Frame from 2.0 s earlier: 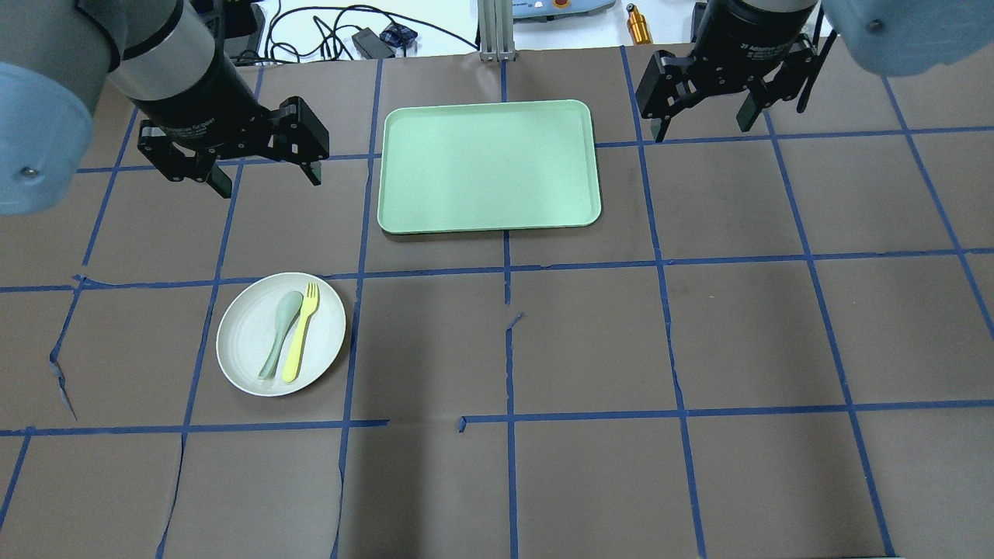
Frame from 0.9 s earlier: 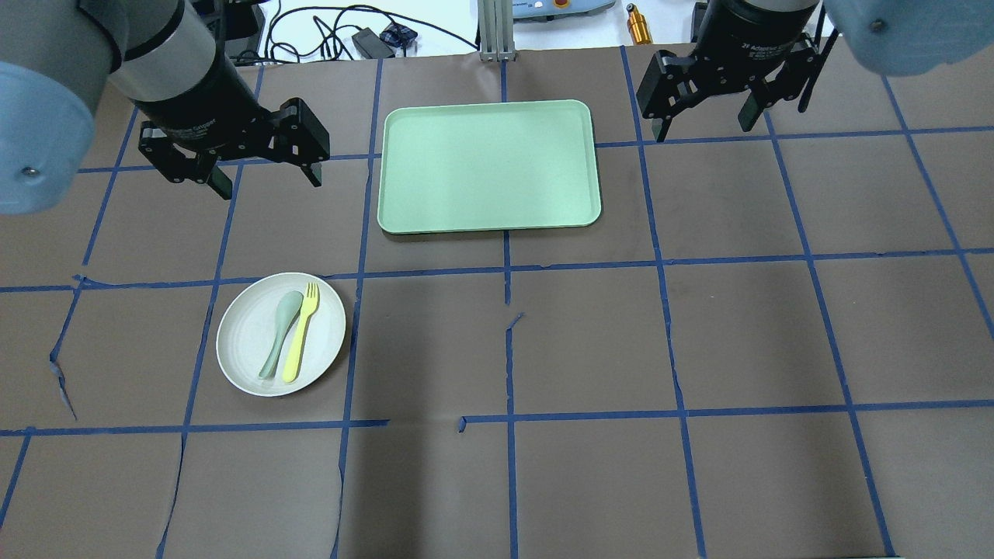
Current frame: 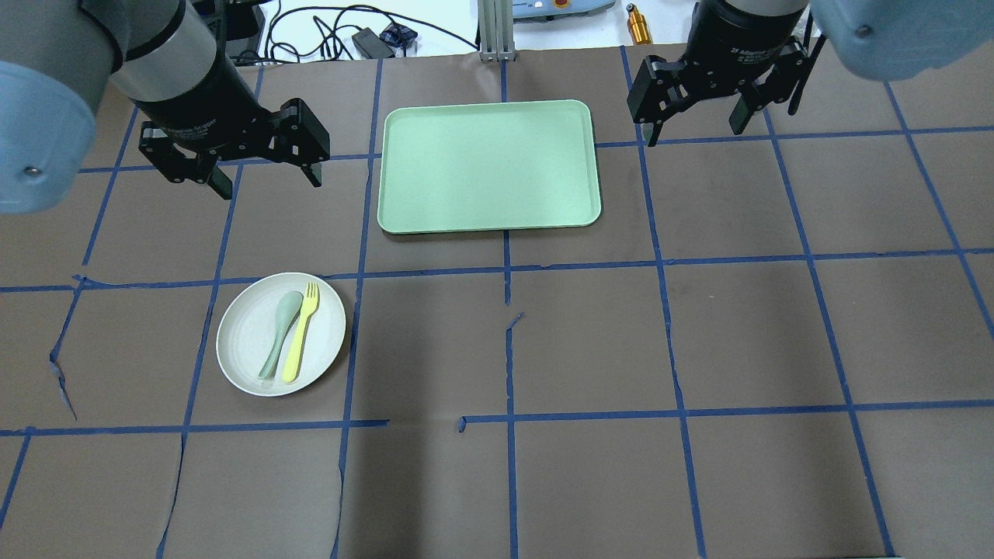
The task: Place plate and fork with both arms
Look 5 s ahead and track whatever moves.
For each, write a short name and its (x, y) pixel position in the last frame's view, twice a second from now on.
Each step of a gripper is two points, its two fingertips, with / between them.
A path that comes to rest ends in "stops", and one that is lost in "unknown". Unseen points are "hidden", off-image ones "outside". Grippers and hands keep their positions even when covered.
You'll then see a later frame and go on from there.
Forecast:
white round plate: (281, 334) (281, 334) (281, 334) (281, 334) (281, 334) (280, 333) (280, 332) (294, 303) (353, 229) (430, 167) (470, 154)
yellow plastic fork: (301, 332) (301, 332) (301, 332) (301, 332) (301, 332) (300, 332) (298, 331) (313, 303) (373, 229) (448, 168) (486, 156)
pale green spoon: (281, 332) (281, 332) (281, 332) (281, 332) (281, 332) (279, 332) (276, 332) (293, 305) (353, 233) (428, 174) (466, 162)
robot's left gripper: (233, 192)/(315, 178) (233, 192)/(315, 178) (230, 217)/(305, 204) (187, 281)/(250, 270) (191, 336)/(242, 327) (204, 344)/(236, 339) (223, 342)/(227, 341) (231, 304)/(233, 303) (295, 236)/(298, 235) (377, 175)/(379, 174) (423, 162)/(425, 161)

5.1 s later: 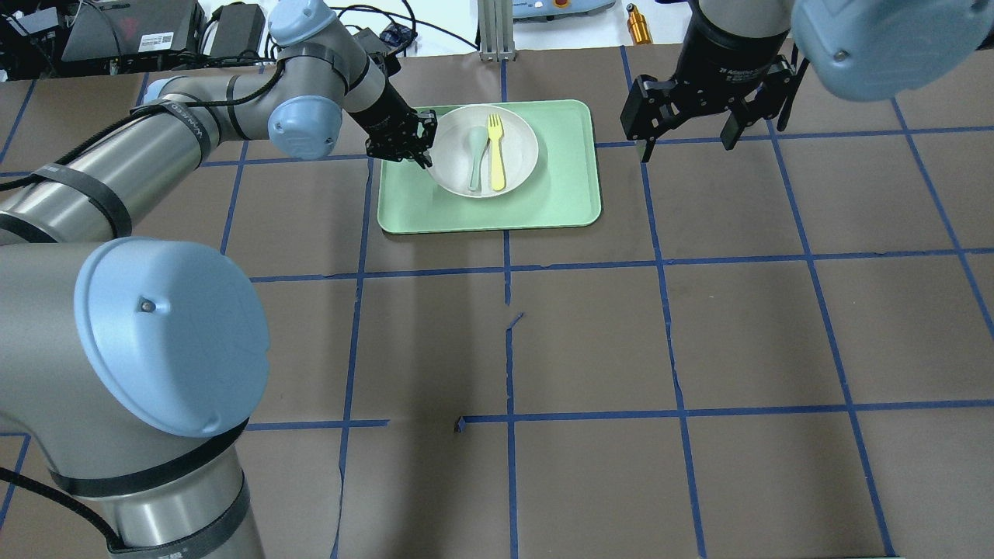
robot's left gripper: (425, 162)/(427, 161) (414, 172)/(430, 164) (356, 161)/(405, 142) (280, 147)/(349, 133) (256, 194)/(333, 184) (258, 202)/(334, 193) stops
robot's right gripper: (646, 155)/(722, 144) (646, 155)/(722, 144) (647, 155)/(724, 143) (650, 155)/(727, 143) (653, 138)/(730, 124) (565, 107)/(631, 98) (508, 105)/(558, 105) (497, 141)/(535, 140) (489, 170)/(525, 167) (491, 174)/(520, 172) (497, 176)/(515, 174)

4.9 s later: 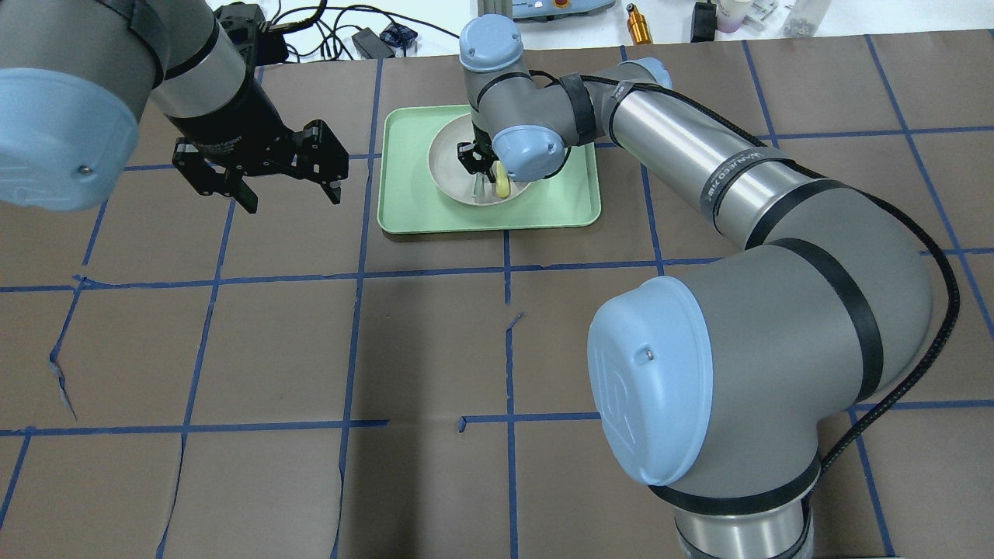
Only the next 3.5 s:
yellow plastic fork: (500, 160) (500, 157) (514, 134) (558, 142) (564, 161) stops
robot's right gripper: (494, 176)/(518, 174) (501, 176)/(512, 175) (515, 151)/(527, 150) (557, 162)/(569, 161) (561, 172)/(579, 170) (596, 151)/(657, 141) (637, 168)/(713, 157) (644, 190)/(723, 178)

